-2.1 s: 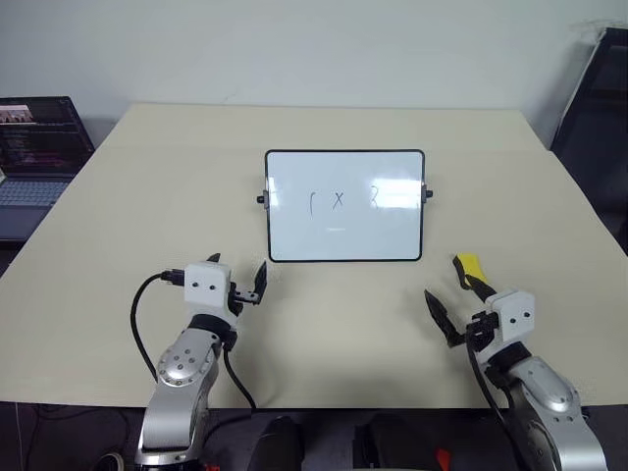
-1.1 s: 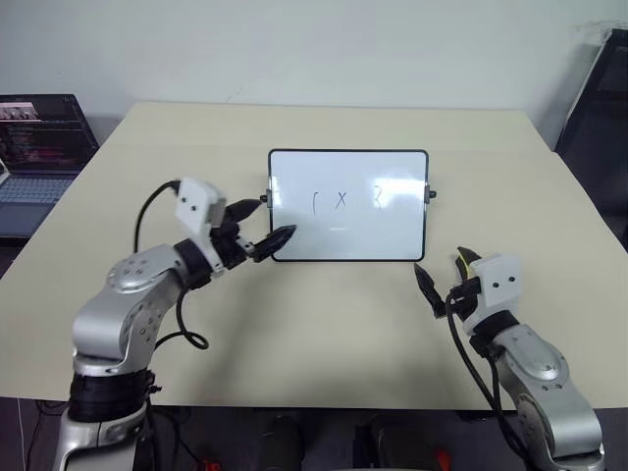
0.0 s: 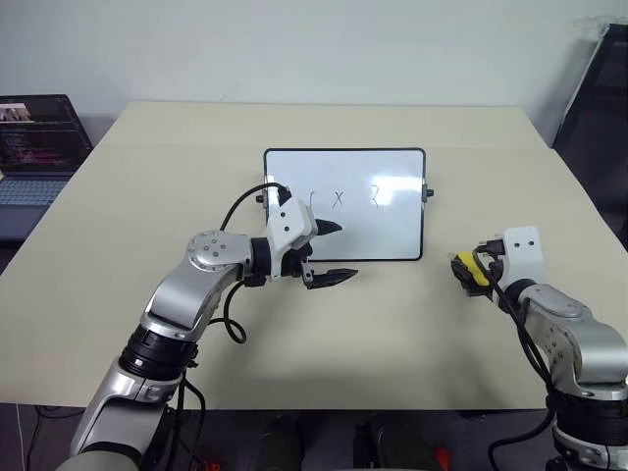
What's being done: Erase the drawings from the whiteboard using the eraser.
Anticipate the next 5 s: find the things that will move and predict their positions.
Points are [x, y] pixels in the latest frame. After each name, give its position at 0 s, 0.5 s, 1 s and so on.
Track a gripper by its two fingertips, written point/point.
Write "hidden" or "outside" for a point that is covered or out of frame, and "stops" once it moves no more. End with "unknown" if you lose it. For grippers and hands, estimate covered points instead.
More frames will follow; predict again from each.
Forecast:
yellow and black eraser: [471, 272] [473, 271] [475, 271] [478, 270] [478, 270] [478, 270] [475, 269] [452, 261] [389, 239] [377, 204] [386, 172]
left gripper: [342, 228]/[358, 271] [345, 228]/[361, 272] [346, 226]/[363, 270] [346, 225]/[364, 269] [351, 224]/[368, 269] [354, 224]/[370, 270] [346, 226]/[363, 271] [309, 227]/[336, 261] [272, 213]/[308, 237] [279, 209]/[315, 233] [303, 203]/[336, 229]
right gripper: [450, 260]/[482, 251] [453, 258]/[483, 249] [455, 253]/[484, 246] [458, 247]/[485, 242] [459, 251]/[486, 247] [460, 257]/[487, 253] [460, 260]/[481, 254] [435, 257]/[455, 247] [371, 239]/[391, 224] [362, 207]/[380, 193] [376, 178]/[392, 165]

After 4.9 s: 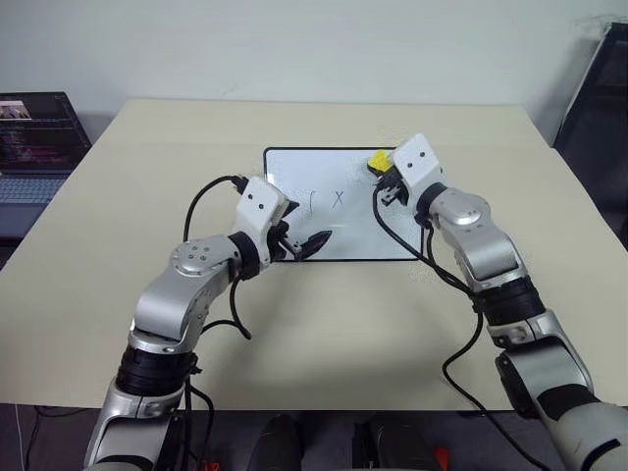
yellow and black eraser: [386, 169] [388, 184] [377, 216] [389, 189] [384, 204] [379, 218] [379, 216] [387, 209] [397, 202] [394, 239] [378, 245]
left gripper: [299, 204]/[333, 231] [317, 196]/[348, 224] [314, 197]/[345, 225] [309, 207]/[341, 234] [310, 208]/[341, 235] [311, 209]/[342, 236] [310, 211]/[341, 237] [304, 214]/[335, 240] [289, 222]/[321, 245] [270, 222]/[305, 243] [260, 220]/[296, 238]
right gripper: [376, 175]/[391, 162] [378, 190]/[394, 178] [367, 222]/[383, 208] [379, 196]/[394, 183] [373, 209]/[390, 196] [368, 223]/[385, 210] [370, 220]/[385, 208] [377, 214]/[393, 201] [384, 204]/[402, 189] [376, 241]/[395, 225] [358, 246]/[375, 230]

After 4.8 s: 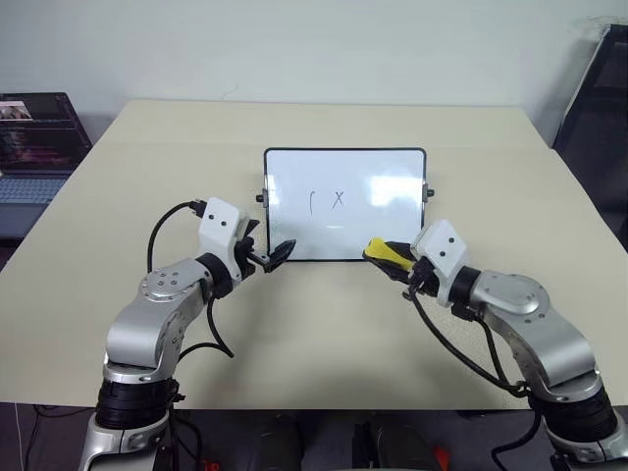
yellow and black eraser: [389, 257] [361, 227] [348, 197] [338, 205] [342, 203] [352, 189] [352, 199] [358, 194] [371, 212] [378, 254] [368, 235]
right gripper: [368, 258]/[386, 241] [342, 228]/[360, 212] [336, 202]/[352, 187] [331, 213]/[342, 196] [335, 211]/[346, 193] [345, 198]/[356, 180] [346, 208]/[356, 189] [349, 197]/[363, 181] [358, 210]/[377, 196] [363, 251]/[383, 238] [351, 235]/[371, 221]

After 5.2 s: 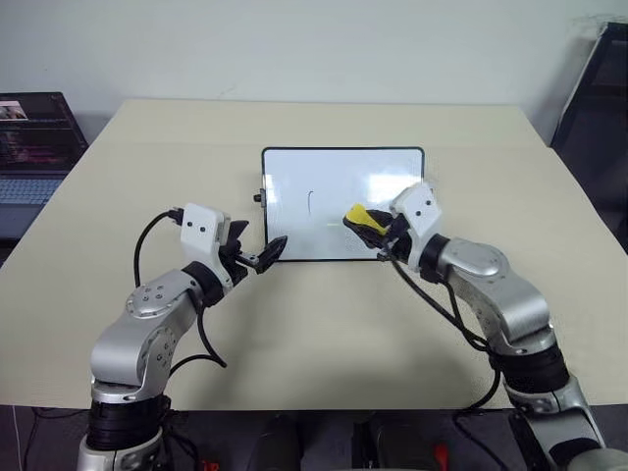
yellow and black eraser: [366, 224] [316, 182] [324, 225] [321, 216] [319, 208] [356, 158] [413, 246] [460, 265] [475, 269] [477, 268] hidden
left gripper: [249, 222]/[287, 235] [248, 221]/[286, 237] [264, 217]/[299, 237] [264, 221]/[299, 241] [264, 226]/[299, 245] [269, 225]/[303, 245] [318, 230]/[348, 258] [375, 243]/[397, 280] [383, 251]/[400, 292] [350, 244]/[373, 277] [303, 229]/[338, 250]
right gripper: [348, 225]/[367, 210] [306, 187]/[321, 173] [321, 235]/[325, 215] [317, 226]/[323, 207] [314, 218]/[321, 198] [344, 162]/[362, 146] [400, 250]/[420, 235] [450, 264]/[468, 254] [463, 259]/[486, 253] [433, 255]/[472, 246] [397, 261]/[438, 243]

